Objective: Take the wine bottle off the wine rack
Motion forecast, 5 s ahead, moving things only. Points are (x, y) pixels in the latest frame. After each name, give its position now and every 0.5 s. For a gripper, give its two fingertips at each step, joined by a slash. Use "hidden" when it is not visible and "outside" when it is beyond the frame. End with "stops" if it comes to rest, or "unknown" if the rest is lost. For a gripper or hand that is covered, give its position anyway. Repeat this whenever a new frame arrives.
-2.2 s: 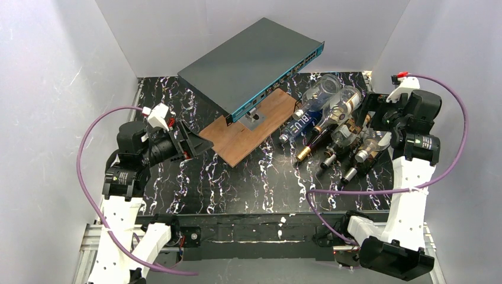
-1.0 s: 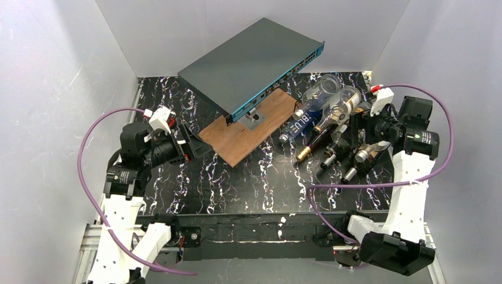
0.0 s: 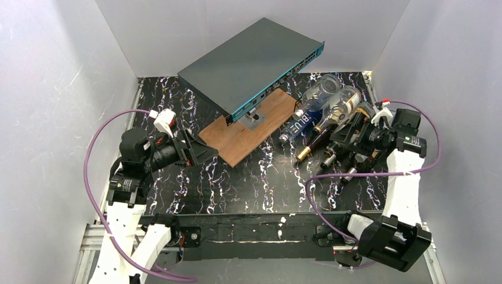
robot's left gripper: (206, 152)/(218, 151) (224, 157)/(236, 163) (259, 166)/(276, 182) (256, 165)/(274, 179) (255, 163)/(273, 179) (256, 163)/(274, 179) (255, 162)/(274, 176) (254, 157)/(275, 171) stops
robot's right gripper: (331, 137)/(346, 146) (330, 140)/(344, 151) (338, 134)/(356, 143) (357, 131)/(383, 134) (358, 146)/(379, 156) (362, 143)/(384, 153) (364, 148)/(385, 163) (363, 146)/(377, 161) (364, 143)/(373, 156) (363, 142)/(369, 154) (363, 142)/(367, 151)

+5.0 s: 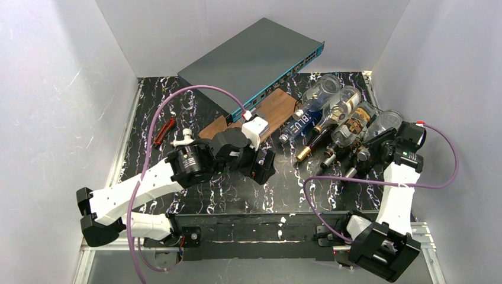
clear glass bottle with silver cap: (379, 133) (380, 133) (382, 133) (382, 131) (381, 127) (375, 119) (359, 113) (334, 106) (323, 106) (309, 118) (296, 138)
robot's left gripper: (254, 157)/(275, 171) (253, 156)/(274, 171) (253, 156)/(273, 170) (251, 156)/(272, 171) (251, 156)/(272, 171) (251, 156)/(271, 171) (251, 156)/(272, 171) (248, 157)/(268, 171) (245, 156)/(266, 170) (239, 154)/(259, 169) (237, 160)/(256, 177)
robot's right gripper: (364, 143)/(369, 151) (366, 143)/(370, 151) (369, 142)/(374, 150) (374, 139)/(378, 148) (367, 135)/(372, 143) (362, 128)/(367, 136) (343, 127)/(350, 132) (329, 125)/(337, 128) (320, 128)/(326, 129) (308, 141)/(314, 140) (305, 170)/(310, 166)

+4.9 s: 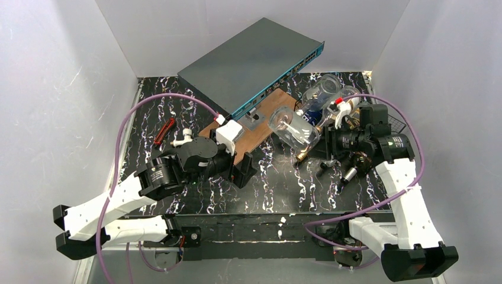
clear glass bottle with silver cap: (298, 132) (289, 157) (277, 167) (269, 173) (261, 181) (253, 188) (247, 193) (254, 188) (263, 182) stops
robot's left gripper: (236, 155)/(257, 170) (235, 166)/(253, 183) (229, 175)/(248, 189) (223, 179)/(242, 191) (218, 181)/(237, 191) (214, 182)/(233, 191) (212, 181)/(231, 191) (210, 182)/(229, 192) (209, 180)/(228, 191) (211, 177)/(230, 190) (235, 171)/(250, 190)
robot's right gripper: (307, 153)/(313, 151) (305, 178)/(310, 172) (302, 179)/(305, 170) (296, 171)/(294, 161) (289, 172)/(283, 163) (284, 175)/(277, 167) (285, 175)/(269, 159) (274, 176)/(256, 156) (270, 175)/(254, 151) (275, 159)/(265, 131) (297, 130)/(304, 103)

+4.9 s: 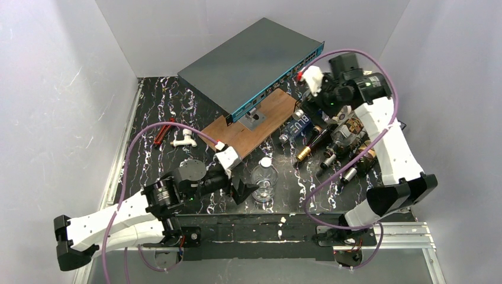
clear glass bottle with silver cap: (264, 181) (264, 181) (264, 181) (264, 181) (264, 181) (252, 180) (224, 172) (195, 155) (177, 135) (169, 111) (171, 96)
robot's left gripper: (245, 165)/(259, 186) (254, 158)/(269, 180) (260, 159)/(273, 176) (263, 161)/(273, 173) (268, 164)/(273, 169) (249, 165)/(254, 170) (214, 151)/(220, 154) (183, 133)/(191, 134) (159, 105)/(166, 103) (156, 83)/(162, 82) (162, 77)/(168, 76)
robot's right gripper: (313, 123)/(328, 104) (316, 119)/(333, 106) (315, 123)/(331, 111) (315, 123)/(330, 111) (315, 123)/(329, 111) (315, 123)/(329, 111) stops

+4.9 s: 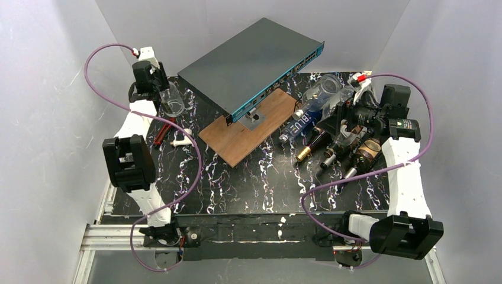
robot's left gripper: (159, 79)/(165, 78) (165, 74)/(171, 74) (165, 71)/(175, 69) (151, 69)/(172, 65) (156, 99)/(174, 91) (180, 136)/(193, 126) (198, 153)/(209, 144) (214, 166)/(227, 165) (224, 178)/(237, 185) (237, 193)/(250, 208) (252, 192)/(265, 211)
robot's right gripper: (317, 124)/(331, 114) (319, 123)/(333, 114) (320, 123)/(333, 114) (320, 123)/(333, 114) (322, 126)/(337, 115) (329, 130)/(346, 121) (333, 131)/(351, 122) stops

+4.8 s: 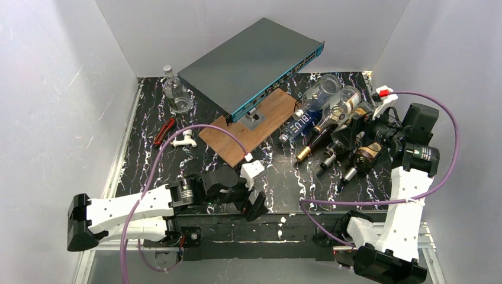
robot's left gripper: (255, 191)/(268, 210) (269, 187)/(282, 207) (286, 179)/(301, 198) (299, 174)/(315, 194) (298, 175)/(313, 195) (291, 176)/(306, 196) stops
robot's right gripper: (334, 132)/(353, 123) (335, 133)/(354, 125) (336, 133)/(356, 126) (343, 130)/(365, 129) (350, 123)/(371, 130) (348, 122)/(366, 133) (347, 119)/(365, 130) (348, 117)/(365, 130) (349, 115)/(365, 130) (344, 116)/(360, 132) (344, 120)/(357, 134)

